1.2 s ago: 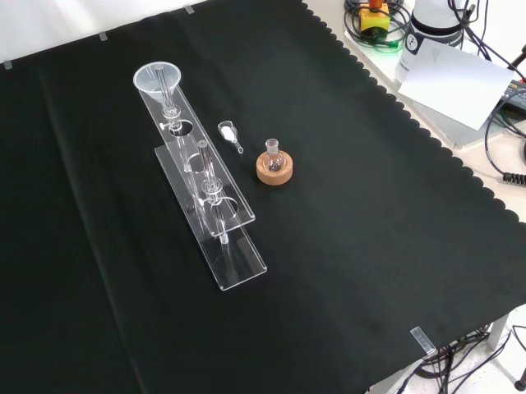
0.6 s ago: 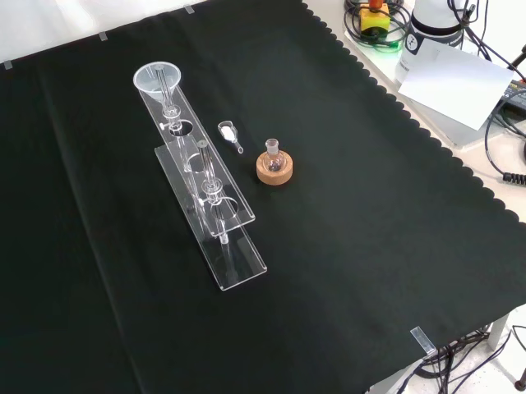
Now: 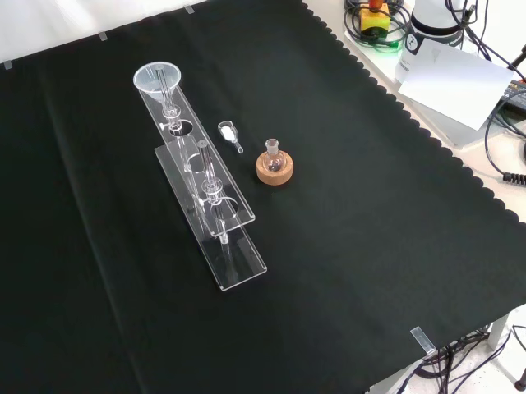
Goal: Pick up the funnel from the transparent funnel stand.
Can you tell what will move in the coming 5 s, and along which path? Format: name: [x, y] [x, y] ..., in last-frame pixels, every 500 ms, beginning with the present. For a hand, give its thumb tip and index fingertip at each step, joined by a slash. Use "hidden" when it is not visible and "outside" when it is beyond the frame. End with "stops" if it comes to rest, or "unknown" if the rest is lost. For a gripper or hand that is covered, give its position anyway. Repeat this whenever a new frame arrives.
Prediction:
translucent plastic funnel: [159, 85] [159, 85] [159, 85] [159, 85] [159, 85] [159, 85] [159, 85] [159, 85] [159, 85] [162, 82] [167, 65]
robot hand: outside outside outside [187, 7]/[123, 0] [186, 48]/[120, 42] [188, 70]/[120, 67] [194, 80]/[122, 79] [199, 88]/[124, 90] [197, 90]/[125, 93] [195, 86]/[128, 89] [198, 70]/[133, 70]

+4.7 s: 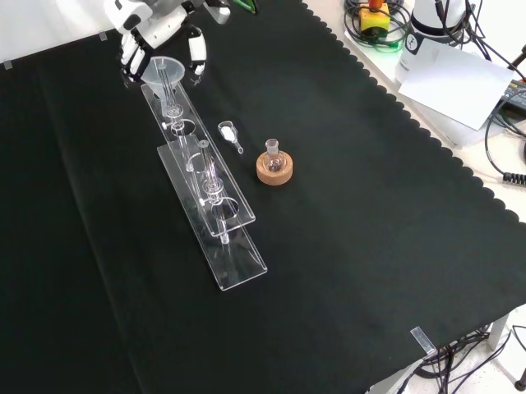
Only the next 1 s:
translucent plastic funnel: [164, 80] [170, 56] [175, 32]
robot hand: [194, 84]/[130, 85] [201, 61]/[135, 60] [207, 39]/[140, 34]

